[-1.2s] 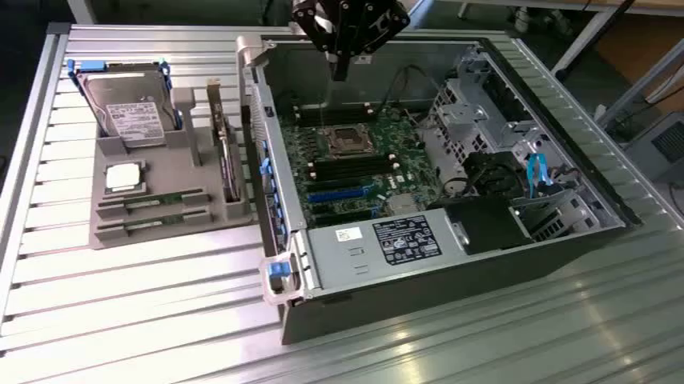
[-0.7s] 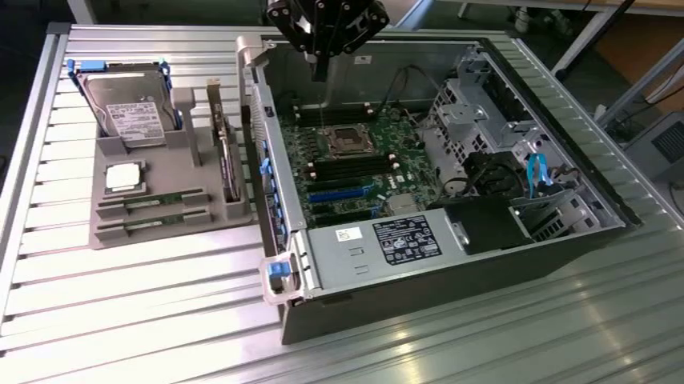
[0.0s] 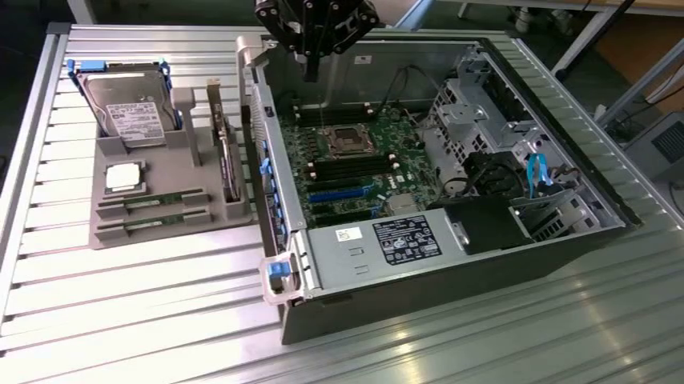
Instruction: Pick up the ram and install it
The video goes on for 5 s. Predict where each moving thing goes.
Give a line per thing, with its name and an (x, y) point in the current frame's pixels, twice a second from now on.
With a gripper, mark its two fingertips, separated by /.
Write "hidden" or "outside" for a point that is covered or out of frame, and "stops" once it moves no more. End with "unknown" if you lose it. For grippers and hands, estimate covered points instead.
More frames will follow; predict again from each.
black robot gripper: (307, 82)/(314, 82) (298, 82)/(306, 82) (287, 83)/(295, 83) (273, 84)/(280, 84) (256, 85)/(264, 85) (241, 85)/(248, 85) (225, 86)/(233, 86) (209, 86)/(218, 86) (193, 87)/(202, 87) (176, 87)/(185, 87) (159, 88)/(168, 87)

